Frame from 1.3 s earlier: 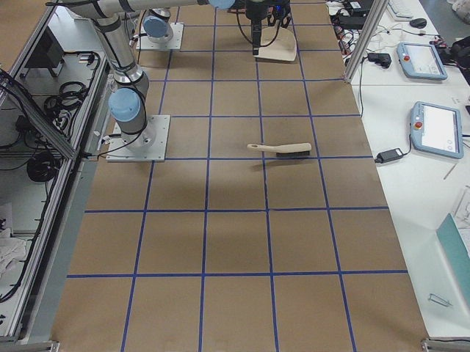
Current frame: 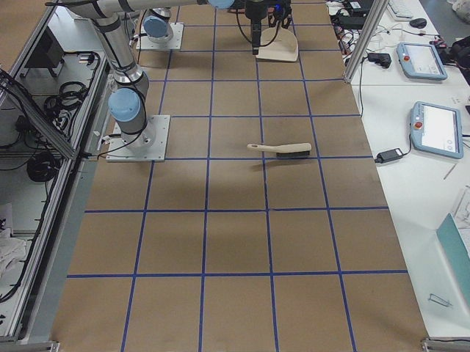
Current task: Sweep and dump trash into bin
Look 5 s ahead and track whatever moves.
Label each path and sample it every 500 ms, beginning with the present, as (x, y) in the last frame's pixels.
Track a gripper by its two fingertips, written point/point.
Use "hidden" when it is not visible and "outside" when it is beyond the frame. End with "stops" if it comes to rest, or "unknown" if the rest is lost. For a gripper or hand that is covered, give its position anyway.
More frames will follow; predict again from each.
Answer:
robot's left gripper: (277, 36)/(276, 35) (282, 35)/(272, 34) (287, 27)/(273, 27) (291, 7)/(275, 7) outside outside outside outside outside outside outside

